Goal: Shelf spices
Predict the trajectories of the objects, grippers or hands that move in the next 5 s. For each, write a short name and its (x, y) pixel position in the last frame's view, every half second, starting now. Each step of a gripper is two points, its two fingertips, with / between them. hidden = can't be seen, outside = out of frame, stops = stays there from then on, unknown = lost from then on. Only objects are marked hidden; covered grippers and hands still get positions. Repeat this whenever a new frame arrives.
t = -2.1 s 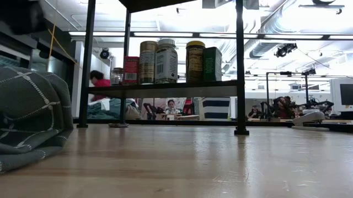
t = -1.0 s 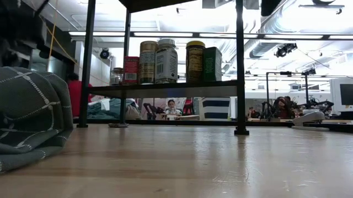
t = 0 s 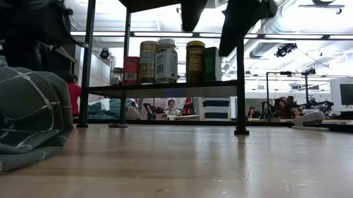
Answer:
orange foil spice packet: hidden hidden (169, 145) (173, 146) (173, 146) (173, 146) (179, 138) (184, 124) hidden hidden hidden
robot's left gripper: (46, 118)/(46, 118) (60, 132)/(60, 132) (129, 105)/(129, 105) (84, 117)/(84, 117) (89, 140)/(89, 140) (103, 160)/(103, 160) (140, 173)/(140, 173) (134, 154)/(134, 154) outside outside outside
robot's right gripper: (191, 36)/(224, 59) outside/(257, 14) outside (258, 27)/(292, 66) (200, 107)/(241, 137) (180, 120)/(217, 156) (167, 128)/(201, 165) (186, 133)/(189, 136) outside outside outside

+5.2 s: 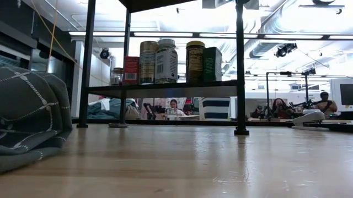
orange foil spice packet: hidden hidden hidden hidden hidden hidden hidden hidden hidden (100, 6) (98, 26)
robot's left gripper: outside outside outside outside outside outside outside outside outside outside (96, 34)/(96, 33)

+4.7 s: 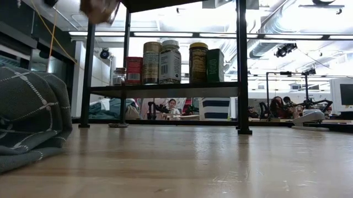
orange foil spice packet: (100, 6) (96, 39) (103, 49) (105, 48) (107, 51) (109, 58) (111, 62) (106, 68) (108, 65) (107, 64) (103, 65)
robot's left gripper: outside (99, 40)/(99, 40) (106, 48)/(107, 48) (109, 49)/(109, 49) (110, 47)/(111, 47) (116, 59)/(116, 59) (116, 60)/(118, 60) (113, 59)/(119, 61) (116, 52)/(125, 54) (118, 44)/(126, 47) (108, 26)/(117, 28)

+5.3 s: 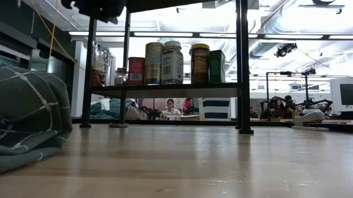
robot's left gripper: (109, 21)/(118, 22) outside outside outside outside outside outside outside outside outside outside

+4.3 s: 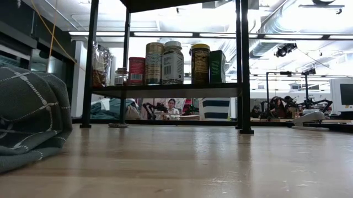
orange foil spice packet: (101, 65) (103, 66) (105, 66) (106, 66) (107, 66) (108, 66) (111, 66) stops
black metal shelf rack: (168, 53) (171, 54) (174, 54) (176, 54) (177, 54) (180, 54) (183, 53) stops
small glass spice jar: (121, 77) (124, 77) (126, 77) (129, 78) (129, 78) (131, 77) (133, 77) stops
red spice tin: (136, 71) (139, 71) (141, 71) (143, 71) (144, 71) (146, 71) (150, 71) stops
gold-labelled spice jar: (154, 63) (157, 64) (159, 64) (162, 64) (162, 64) (165, 64) (169, 64) stops
white-lidded spice jar: (173, 63) (175, 63) (177, 63) (180, 64) (180, 64) (183, 64) (187, 63) stops
yellow-lidded spice jar: (200, 63) (203, 64) (205, 64) (207, 64) (208, 64) (211, 64) (215, 64) stops
green spice tin: (217, 67) (220, 67) (222, 67) (224, 67) (225, 67) (228, 67) (232, 68) stops

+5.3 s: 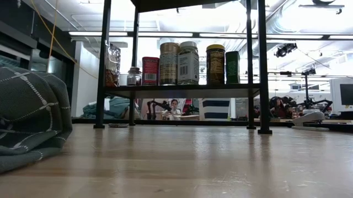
orange foil spice packet: (111, 65) (111, 65) (111, 65) (111, 65) (111, 65) (113, 65) (110, 63) (99, 56) (49, 68) hidden hidden
black metal shelf rack: (184, 53) (184, 53) (184, 53) (184, 53) (184, 53) (186, 53) (186, 53) (182, 48) (179, 41) (177, 37) (177, 36)
small glass spice jar: (134, 76) (134, 76) (134, 76) (134, 76) (134, 76) (135, 77) (134, 76) (126, 71) (114, 63) (109, 58) (109, 57)
red spice tin: (151, 71) (151, 71) (151, 71) (151, 71) (151, 71) (152, 71) (151, 70) (145, 65) (137, 56) (134, 51) (135, 50)
gold-labelled spice jar: (169, 64) (169, 64) (169, 64) (169, 64) (169, 64) (170, 64) (170, 63) (167, 57) (163, 47) (162, 42) (163, 40)
white-lidded spice jar: (188, 63) (188, 63) (188, 63) (188, 63) (188, 63) (189, 64) (189, 63) (188, 57) (188, 47) (190, 42) (191, 41)
yellow-lidded spice jar: (216, 64) (216, 64) (216, 64) (216, 64) (216, 64) (217, 64) (217, 64) (218, 59) (221, 51) (223, 47) (224, 46)
green spice tin: (233, 68) (233, 68) (233, 68) (233, 68) (233, 68) (234, 68) (235, 67) (237, 62) (244, 55) (248, 51) (250, 51)

